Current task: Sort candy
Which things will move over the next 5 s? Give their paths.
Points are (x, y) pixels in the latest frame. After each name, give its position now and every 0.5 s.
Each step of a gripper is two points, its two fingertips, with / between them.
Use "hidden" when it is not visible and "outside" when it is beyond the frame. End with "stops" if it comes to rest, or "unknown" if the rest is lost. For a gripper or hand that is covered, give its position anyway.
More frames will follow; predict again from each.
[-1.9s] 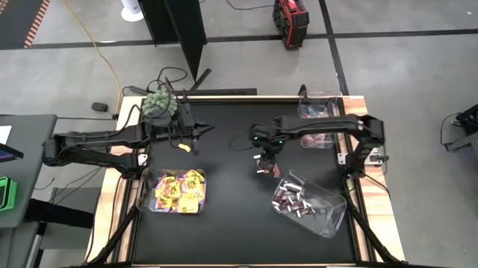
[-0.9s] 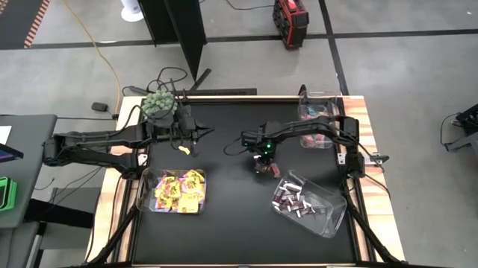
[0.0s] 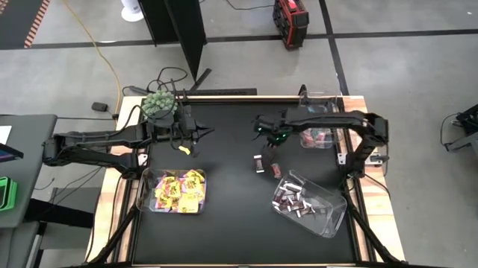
robot's right gripper: (271, 142)/(271, 142) (286, 120)/(286, 120) (292, 113)/(292, 113) (293, 113)/(293, 113) (315, 110)/(315, 110) (317, 108)/(317, 108) (316, 108)/(318, 107) (313, 109)/(320, 105) (286, 139)/(291, 132) (278, 165)/(282, 155) (276, 165)/(281, 155)

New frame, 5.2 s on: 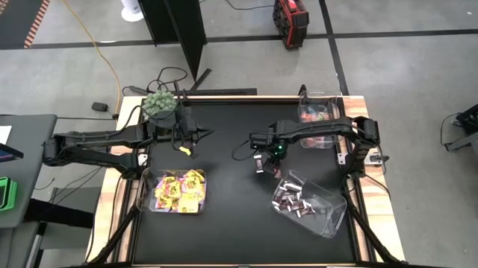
red wrapped candy: (276, 170) (276, 170) (276, 170) hidden hidden hidden hidden hidden (308, 124) hidden (307, 124)
robot's right gripper: (274, 166)/(279, 156) (273, 172)/(279, 162) (277, 171)/(281, 165) (275, 165)/(275, 165) (272, 146)/(272, 146) (282, 117)/(282, 117) (317, 113)/(317, 113) (316, 115)/(325, 110) (301, 119)/(312, 112) (265, 149)/(273, 139) (256, 172)/(258, 158)

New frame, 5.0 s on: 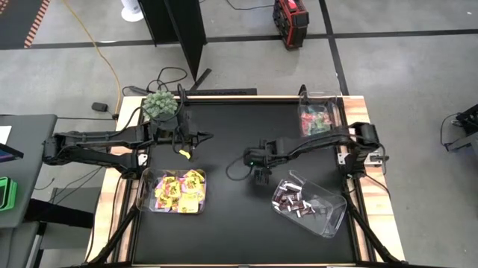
robot's right gripper: (256, 172)/(258, 158) (257, 174)/(257, 160) (260, 174)/(259, 162) (259, 168)/(259, 161) (259, 163)/(259, 163) (260, 160)/(260, 160) (261, 165)/(262, 157) (261, 158)/(262, 150) (259, 155)/(260, 150) (258, 155)/(266, 148) (256, 155)/(265, 149)

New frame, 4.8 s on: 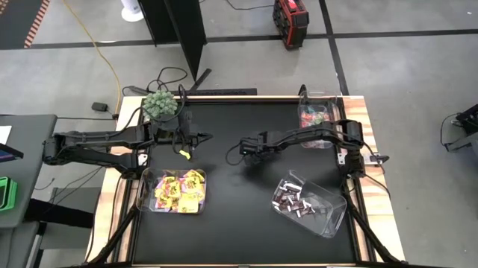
robot's left gripper: (213, 137)/(213, 137) (213, 137)/(213, 137) (213, 137)/(213, 137) (213, 137)/(213, 137) (213, 137)/(213, 137) (213, 137)/(213, 137) (212, 139)/(212, 139) (211, 139)/(211, 139) (213, 141)/(213, 141) (233, 145)/(234, 149) (241, 153)/(243, 159)
robot's right gripper: (256, 155)/(266, 149) (255, 154)/(265, 149) (255, 157)/(260, 154) (254, 161)/(257, 159) (252, 162)/(254, 159) (251, 158)/(253, 156) (253, 164)/(258, 156) (253, 164)/(260, 155) (254, 164)/(258, 159) (254, 165)/(256, 163) (253, 165)/(253, 164)

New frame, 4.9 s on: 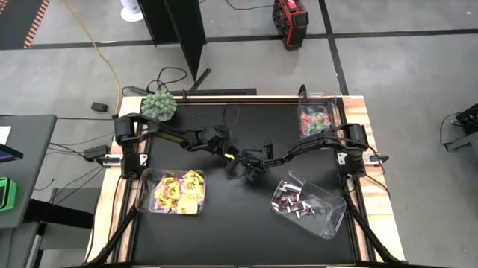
brown and white wrapped candy: hidden hidden hidden hidden hidden (253, 161) (261, 177) (272, 188) (277, 190) (279, 192) (281, 193)
robot's left gripper: (239, 152)/(242, 158) (243, 162)/(243, 168) (246, 161)/(246, 167) (247, 160)/(247, 160) (247, 160)/(247, 160) (248, 163)/(248, 163) (257, 179)/(257, 179) (268, 193)/(268, 193) (273, 191)/(273, 191) (273, 192)/(273, 192) (274, 184)/(270, 197)
robot's right gripper: (253, 165)/(253, 164) (252, 165)/(253, 164) (252, 165)/(253, 164) (252, 165)/(253, 164) (253, 165)/(254, 164) (251, 162)/(254, 157) (260, 142)/(264, 137) stops

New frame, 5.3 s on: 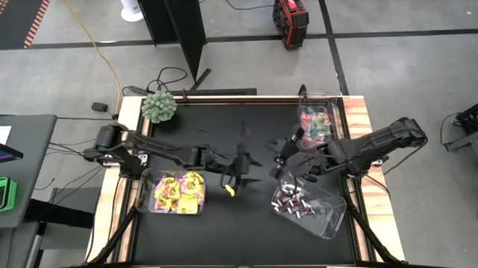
clear tub of brown candies: (309, 205) (309, 205) (309, 205) (309, 205) (309, 205) (309, 205) (309, 205) (309, 205) (309, 205) (296, 197) (279, 187)
robot's left gripper: (263, 169)/(261, 183) (222, 152)/(223, 157) (197, 176)/(197, 176) (183, 187)/(183, 187) (204, 183)/(204, 183) (194, 170)/(194, 170) (189, 175)/(189, 175) (190, 174)/(190, 174) (191, 172)/(191, 172) (195, 173)/(195, 173) (197, 175)/(197, 175)
robot's right gripper: (265, 146)/(268, 140) (282, 153)/(284, 151) (277, 173)/(277, 173) (274, 181)/(274, 181) (266, 187)/(266, 187) (268, 165)/(268, 165) (286, 182)/(286, 181) (286, 189)/(284, 178) (285, 196)/(285, 196) (268, 188)/(268, 188) (265, 163)/(265, 163)

